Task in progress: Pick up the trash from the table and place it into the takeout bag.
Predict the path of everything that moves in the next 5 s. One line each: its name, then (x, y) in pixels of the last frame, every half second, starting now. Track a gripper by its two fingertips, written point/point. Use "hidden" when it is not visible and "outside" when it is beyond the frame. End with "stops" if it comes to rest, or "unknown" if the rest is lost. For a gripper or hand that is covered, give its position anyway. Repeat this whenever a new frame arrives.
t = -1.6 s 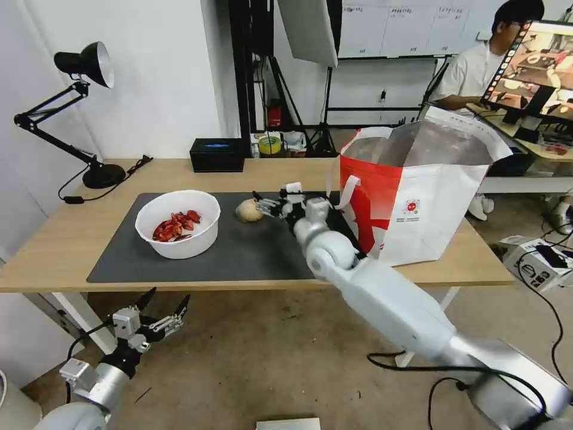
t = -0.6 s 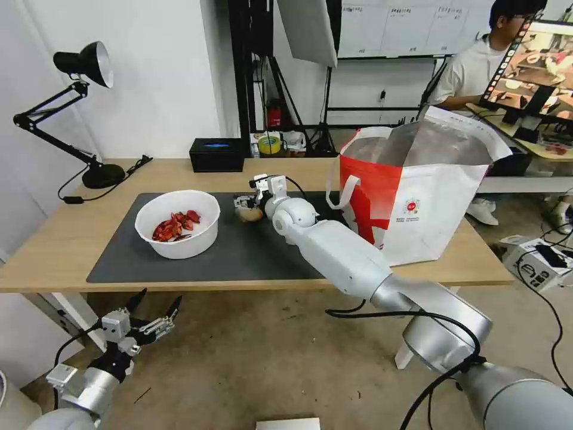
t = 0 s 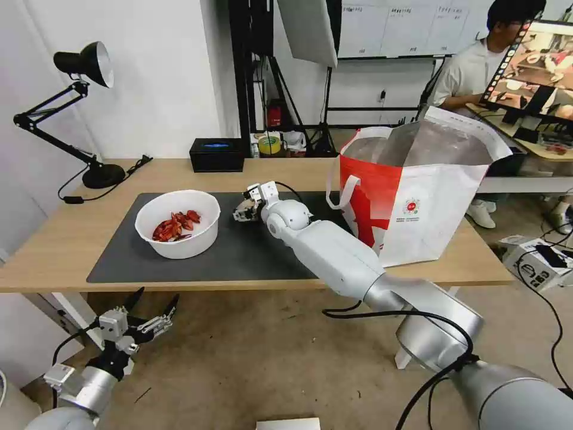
beige pear: (250, 211) (252, 209) (254, 208) (258, 204) (275, 187) (291, 170) (327, 149) (375, 127) (405, 113) hidden hidden
robot's left gripper: (142, 290)/(178, 296) (141, 289)/(177, 294) (141, 290)/(177, 295) (142, 288)/(178, 293) (142, 289)/(178, 294) (145, 291)/(181, 297) (150, 289)/(186, 294) (155, 289)/(191, 294) (160, 287)/(196, 294) (163, 286)/(198, 293) (163, 283)/(198, 290)
robot's right gripper: (263, 200)/(235, 211) (265, 204)/(237, 215) (264, 206)/(242, 215) (260, 212)/(253, 215) (267, 202)/(264, 203) (282, 179)/(280, 180) (324, 152)/(321, 152) (375, 119)/(372, 119) (410, 124)/(399, 124) (427, 129)/(392, 129) (433, 129)/(390, 129)

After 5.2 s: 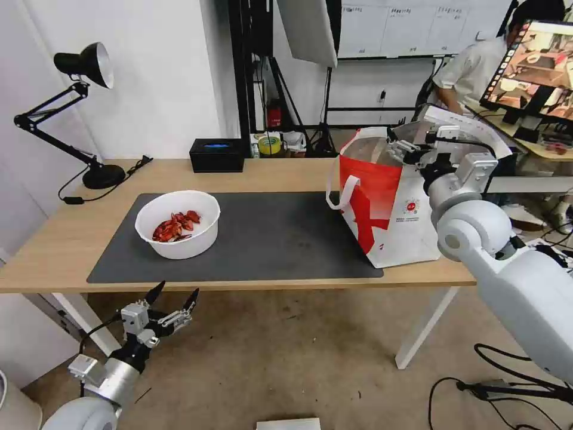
robot's left gripper: (163, 284)/(198, 291) (163, 282)/(197, 289) (162, 282)/(197, 289) (163, 284)/(198, 291) (162, 285)/(197, 292) (162, 284)/(197, 291) (141, 257)/(177, 263) (116, 208)/(156, 210) (112, 210)/(150, 212) (112, 223)/(149, 219) (110, 229)/(146, 221)
robot's right gripper: (432, 129)/(389, 130) (406, 139)/(365, 141) (388, 185)/(348, 194) (387, 240)/(347, 250) (393, 279)/(353, 284) (390, 293)/(350, 298) stops

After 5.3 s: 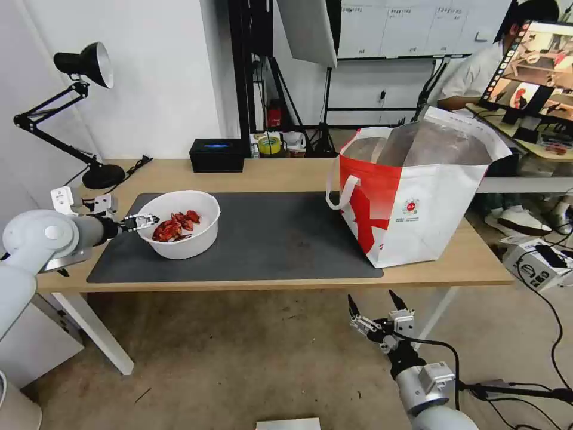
white bowl with crayfish shells: (178, 224) (178, 224) (178, 224) (184, 215) (191, 204) (199, 193) (246, 165) (299, 138) (339, 122) (362, 115) (382, 110)
robot's left gripper: (125, 227)/(158, 218) (131, 230)/(164, 221) (140, 231)/(164, 225) (147, 227)/(153, 226) (150, 224)/(150, 224) (164, 188)/(164, 188) (203, 153)/(203, 153) (256, 122)/(256, 122) (298, 107)/(298, 107) (325, 102)/(325, 102) (340, 96)/(340, 96)

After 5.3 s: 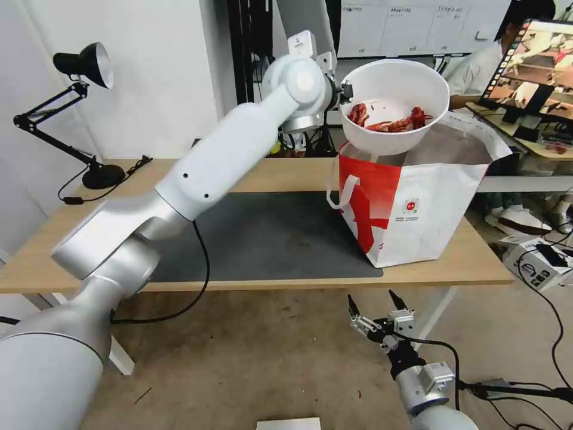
white bowl with crayfish shells: (394, 107) (381, 123) (377, 122) (379, 123) (381, 124) (383, 117) (389, 123) (396, 133) (403, 143) (408, 150) (412, 155)
robot's left gripper: (345, 99)/(345, 99) (337, 114)/(337, 114) (334, 110)/(335, 110) (334, 112)/(335, 112) (338, 111)/(339, 111) (342, 100)/(342, 100) (345, 104)/(345, 104) (362, 110)/(362, 110) (367, 122)/(367, 122) (368, 128)/(369, 128) (380, 128)/(380, 128)

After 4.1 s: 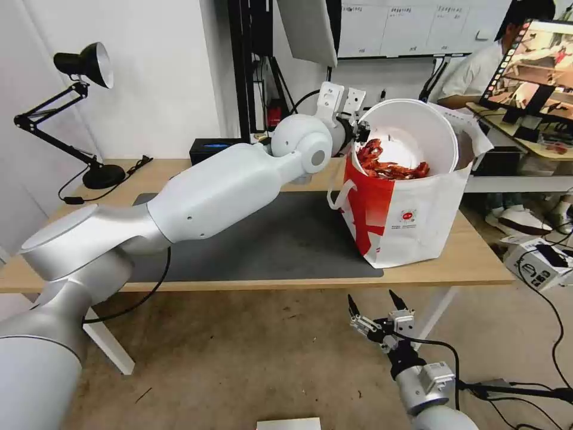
white bowl with crayfish shells: (405, 145) (409, 151) (413, 156) (415, 159) (409, 165) (387, 188) stops
robot's left gripper: (367, 123)/(367, 123) (372, 130)/(372, 130) (381, 128)/(381, 128) (389, 124)/(389, 124) (386, 129)/(388, 130) (378, 120)/(399, 135) (366, 112)/(401, 134) (325, 120)/(360, 138) (267, 143)/(301, 157) (196, 183)/(231, 193) (163, 206)/(199, 213)

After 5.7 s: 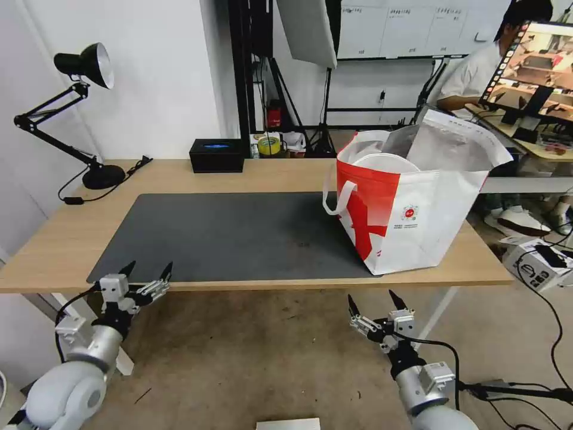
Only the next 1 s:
robot's left gripper: (134, 263)/(173, 264) (122, 286)/(162, 283) (117, 299)/(158, 296)

